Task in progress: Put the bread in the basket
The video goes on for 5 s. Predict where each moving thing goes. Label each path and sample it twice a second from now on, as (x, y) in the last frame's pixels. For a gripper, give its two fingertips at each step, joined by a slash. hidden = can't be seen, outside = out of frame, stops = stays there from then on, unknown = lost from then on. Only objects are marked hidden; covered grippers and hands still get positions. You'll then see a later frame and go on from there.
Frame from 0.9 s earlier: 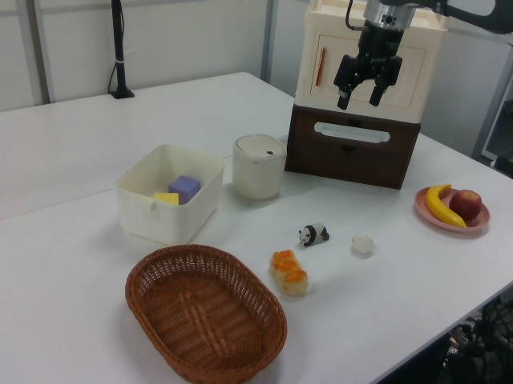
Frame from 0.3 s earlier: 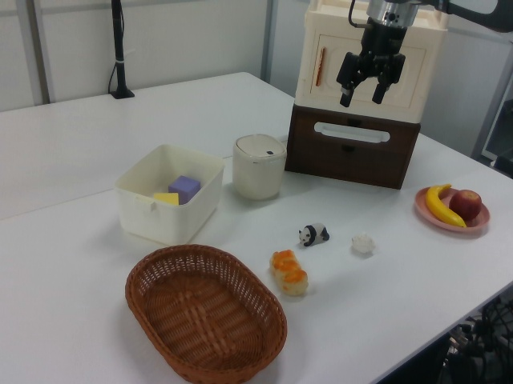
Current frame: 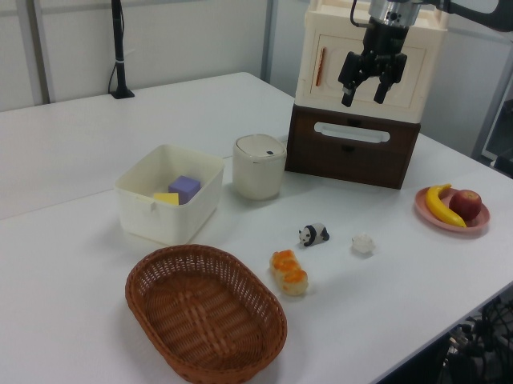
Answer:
orange-topped bread roll: (289, 273) (289, 273) (289, 273) (289, 273) (289, 273) (289, 273) (288, 273) (284, 271) (281, 255) (270, 222) (240, 227)
gripper: (376, 102)/(346, 105) (355, 127)/(326, 134) (341, 165)/(309, 173) (324, 200)/(289, 206) (311, 222)/(276, 230) (306, 243)/(272, 254) (298, 262)/(265, 277) (288, 264)/(273, 271) (278, 252)/(274, 253) (277, 203)/(272, 204) (241, 216)/(237, 218)

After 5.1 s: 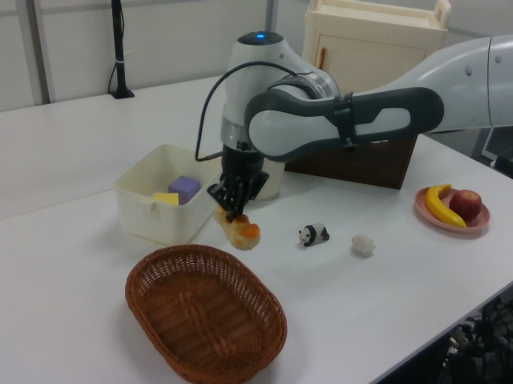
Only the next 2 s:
orange-topped bread roll: (236, 228) (213, 280) (201, 278) stops
gripper: (235, 218)/(231, 220) (214, 250)/(199, 259) (223, 242)/(190, 263) (295, 163)/(263, 179) (366, 112)/(334, 119)

